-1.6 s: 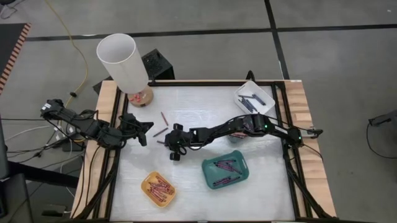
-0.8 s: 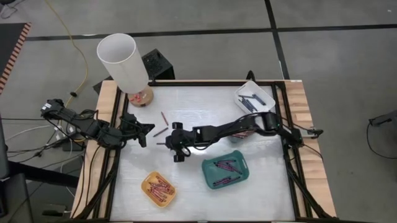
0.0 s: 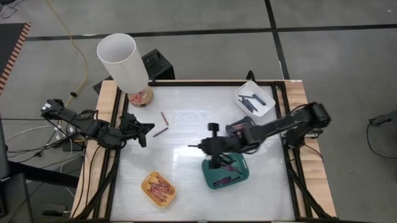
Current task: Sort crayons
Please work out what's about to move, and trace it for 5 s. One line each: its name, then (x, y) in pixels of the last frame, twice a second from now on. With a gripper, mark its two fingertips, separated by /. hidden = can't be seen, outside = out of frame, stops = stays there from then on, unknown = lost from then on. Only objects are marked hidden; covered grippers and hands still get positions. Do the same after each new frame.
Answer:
purple crayon: (197, 146) (206, 152) (214, 158) (223, 164) stops
robot's right gripper: (198, 147)/(198, 147) (215, 161)/(215, 161) (221, 165)/(221, 165) (223, 164)/(223, 163) (224, 166)/(224, 164) (217, 166)/(217, 163) (199, 141)/(200, 137) (182, 129)/(184, 121) (167, 124)/(169, 117) (164, 121)/(168, 115) (166, 123)/(170, 117)

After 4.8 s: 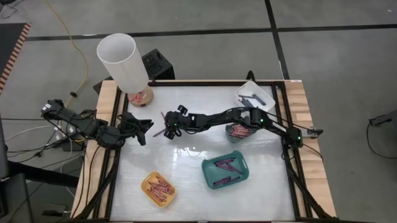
pink crayon: (164, 118) (164, 119) (164, 120) (164, 120) (158, 131) (155, 162) (155, 173) (156, 178) (157, 184) stops
robot's right gripper: (165, 122)/(169, 117) (168, 124)/(171, 118) (170, 122)/(170, 122) (169, 121)/(169, 121) (163, 131)/(163, 131) (161, 160)/(161, 160) (163, 179)/(163, 179) (163, 181)/(163, 181) (162, 184)/(162, 183) (163, 184)/(162, 182) (161, 164)/(160, 162)

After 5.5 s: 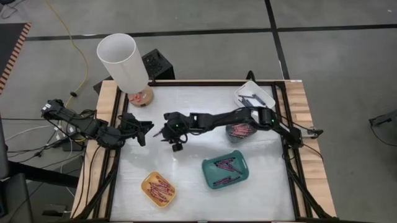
purple crayon: (161, 132) (161, 132) (161, 132) (161, 132) (160, 133) (161, 130) (161, 128) (166, 121) (184, 115) (209, 125) (217, 138)
robot's right gripper: (162, 140)/(160, 133) (160, 133)/(159, 125) (162, 131)/(161, 124) (167, 132)/(166, 127) (168, 131)/(167, 129) (167, 130)/(167, 130) (167, 128)/(167, 128) (172, 121)/(172, 121) (190, 109)/(190, 109) (218, 123)/(218, 123) (229, 136)/(229, 136)

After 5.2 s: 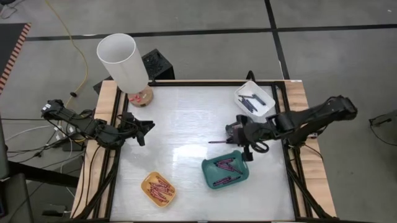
purple crayon: (218, 142) (221, 154) (224, 161) stops
robot's left gripper: (153, 121)/(155, 123) (153, 121)/(155, 123) (153, 121)/(155, 123) (153, 121)/(155, 123) (153, 121)/(155, 123) (155, 125)/(156, 126) (156, 133)/(156, 136) (137, 125)/(135, 129) (136, 128)/(134, 132) (140, 134)/(138, 138) (145, 135)/(144, 139)
robot's right gripper: (228, 141)/(228, 141) (227, 155)/(227, 155) (230, 162)/(230, 161) (231, 161)/(231, 161) (230, 162)/(229, 159) (223, 159)/(222, 156) (228, 148)/(227, 144) (253, 127)/(251, 124) (258, 119)/(258, 115) (252, 120)/(252, 117) (249, 121)/(249, 118)

